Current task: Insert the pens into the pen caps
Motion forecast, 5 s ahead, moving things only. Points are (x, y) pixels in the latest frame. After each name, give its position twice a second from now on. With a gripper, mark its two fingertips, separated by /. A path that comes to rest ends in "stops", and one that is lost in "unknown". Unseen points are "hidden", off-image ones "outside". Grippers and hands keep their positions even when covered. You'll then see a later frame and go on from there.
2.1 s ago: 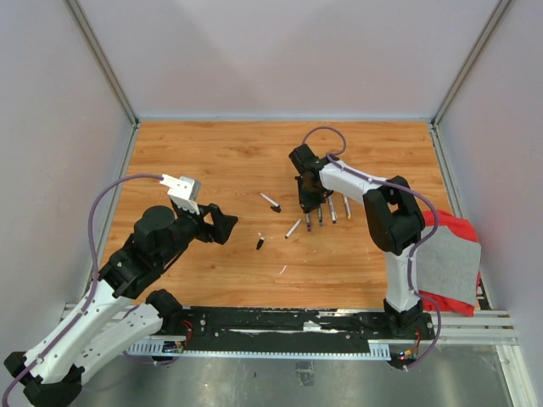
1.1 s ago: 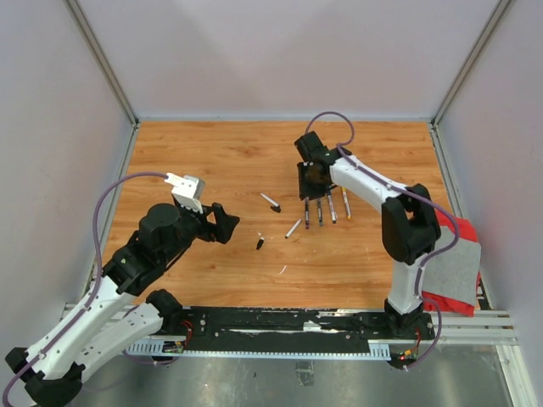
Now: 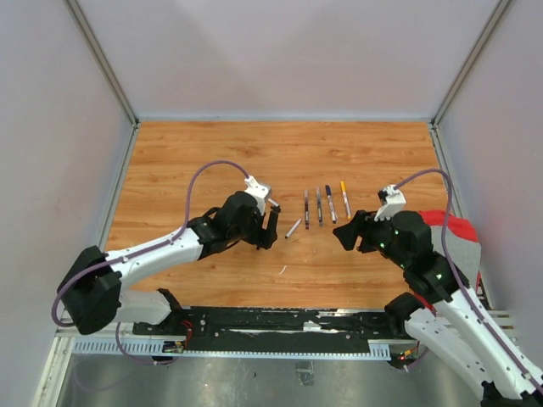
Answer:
white pen: (293, 228) (293, 228) hidden hidden hidden (286, 228) (284, 229) (281, 231) stops
robot's left gripper: (256, 227)/(276, 236) (273, 226)/(287, 234) (284, 234)/(293, 241) (288, 231)/(294, 235) (292, 231)/(293, 232) (285, 234)/(286, 235) (279, 231)/(281, 232) (279, 235)/(280, 236) stops
robot's right gripper: (335, 229)/(352, 227) (342, 233)/(360, 231) (342, 235)/(360, 233) (340, 237)/(358, 235) (340, 237)/(358, 236) (337, 235)/(355, 235) (322, 226)/(338, 228) (296, 222)/(307, 225) (286, 221)/(293, 226) (280, 227)/(282, 228) (280, 227)/(281, 227)

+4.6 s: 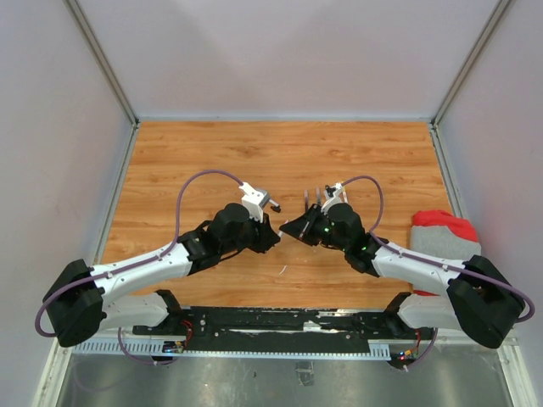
white pen: (280, 232) (279, 232) (267, 221) (255, 209) (220, 196) (195, 192) stops
black pen cap with white tip: hidden hidden hidden (260, 243) (260, 243) (260, 243) (260, 243) (260, 243) (262, 244) (276, 248) (290, 252)
robot's left gripper: (278, 237)/(280, 238) (276, 237)/(281, 240) (277, 238)/(279, 239) (257, 221)/(258, 222) (220, 205)/(222, 205) (194, 202)/(196, 203) stops
robot's right gripper: (281, 228)/(282, 228) (280, 227)/(280, 228) (279, 228)/(282, 229) (294, 224)/(306, 226) (286, 221)/(304, 226) (263, 222)/(281, 227) (256, 234)/(273, 239) (257, 241)/(268, 244) (259, 243)/(262, 243) (273, 235)/(276, 235) (296, 250)/(299, 249)

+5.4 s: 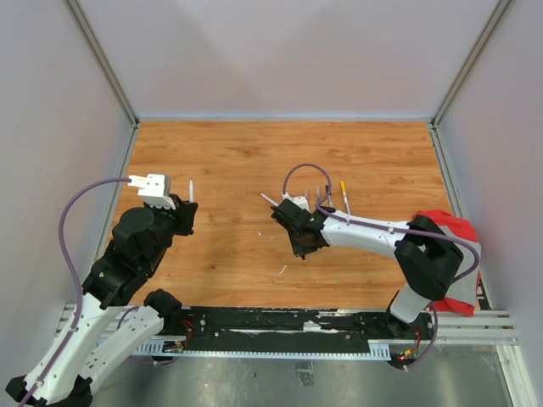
white pen: (191, 192) (192, 192) (192, 192) (193, 192) (193, 192) (193, 192) (193, 192) (193, 192) (199, 193) (212, 198) (239, 211)
black pen cap with white tip: (302, 255) (302, 257) (302, 258) (302, 259) (302, 259) (302, 259) (302, 259) (302, 259) (304, 255) (305, 246) (305, 231)
robot's left gripper: (194, 202)/(196, 202) (195, 203)/(197, 203) (195, 203)/(197, 203) (195, 203)/(197, 203) (195, 203)/(197, 203) (195, 203)/(198, 203) (196, 203)/(198, 203) (196, 203)/(198, 203) (196, 203)/(198, 203) (211, 207)/(213, 208) (243, 226)/(245, 226)
robot's right gripper: (300, 252)/(303, 251) (299, 257)/(304, 255) (297, 256)/(306, 253) (300, 251)/(310, 249) (300, 254)/(311, 254) (299, 254)/(309, 252) (298, 258)/(306, 256) (298, 258)/(303, 257) (301, 259)/(304, 258) (302, 245)/(305, 244) (309, 230)/(311, 229)

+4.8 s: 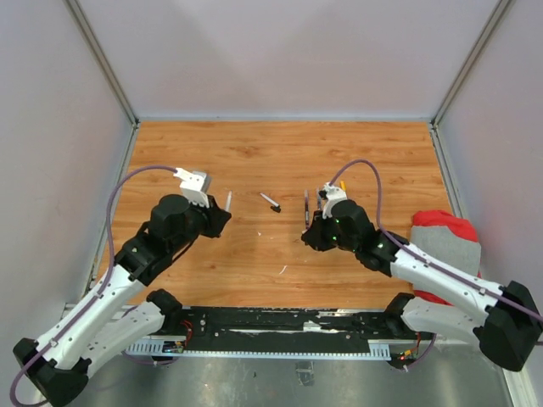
white pen: (227, 203) (263, 227) (273, 234) (274, 237) (272, 237) stops
black pen cap with white tip: (304, 236) (308, 222) (296, 210) (279, 201) (282, 198) (277, 209) (277, 213) (276, 216) (276, 217) (275, 219) (274, 222)
robot's left gripper: (228, 213)/(230, 214) (261, 237)/(263, 237) (274, 245)/(276, 246) (275, 246)/(277, 247) (273, 246)/(274, 247) stops
robot's right gripper: (303, 236)/(305, 236) (308, 220)/(310, 219) (295, 208)/(297, 207) (278, 201)/(280, 200) (280, 195)/(281, 194) (276, 207)/(277, 206) (276, 209)/(277, 208) (276, 213)/(277, 213) (275, 215)/(276, 215) (274, 216)/(275, 216) (272, 221)/(273, 221)

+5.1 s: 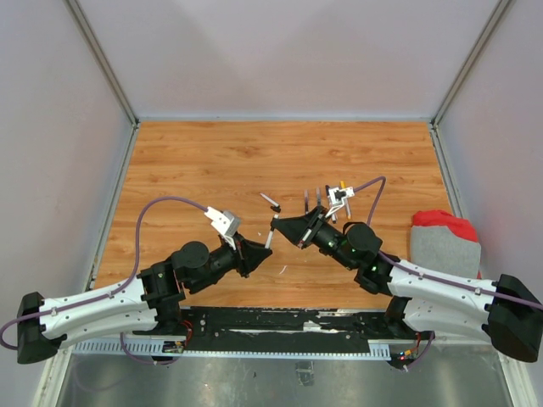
white pen: (269, 239) (270, 239) (270, 242) (270, 245) (268, 238) (265, 223) (268, 223) (285, 220) hidden hidden hidden
black pen cap with white tip: (274, 223) (275, 223) (275, 226) (276, 230) (272, 223) (267, 208) (269, 208) (288, 206) hidden hidden hidden
robot's left gripper: (270, 247)/(271, 248) (270, 246)/(271, 247) (271, 248)/(272, 250) (271, 251)/(273, 253) (271, 252)/(273, 253) (269, 232)/(270, 233) (271, 233)/(272, 234) (283, 230)/(285, 230) (288, 225)/(290, 225) (288, 218)/(290, 218) (291, 217)/(293, 217)
robot's right gripper: (272, 223)/(273, 222) (273, 223)/(274, 223) (272, 229)/(273, 229) (272, 234)/(273, 233) (273, 235)/(275, 234) (282, 243)/(290, 237) (274, 224)/(284, 219) (297, 222)/(314, 218) (346, 223)/(368, 224) (348, 235)/(368, 236) (347, 236)/(368, 236)

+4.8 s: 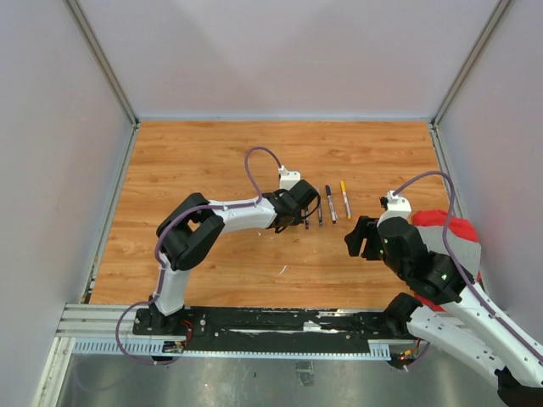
short white-grey pen: hidden hidden hidden hidden (270, 199) (273, 197) (280, 191) (285, 182) (290, 174) stops
robot's left gripper: (291, 217)/(293, 217) (290, 217)/(294, 217) (290, 217)/(294, 217) (286, 205)/(296, 205) (265, 190)/(274, 189) (260, 198)/(271, 198) (260, 200)/(273, 199) (279, 164)/(293, 162) (292, 163)/(305, 163) (298, 160)/(311, 161) (297, 163)/(309, 164)
robot's right gripper: (347, 236)/(368, 236) (347, 236)/(368, 237) (346, 237)/(367, 237) (346, 238)/(367, 238) (346, 241)/(367, 241) (346, 243)/(367, 243) (346, 245)/(368, 244) (347, 246)/(370, 246) (346, 250)/(369, 250) stops

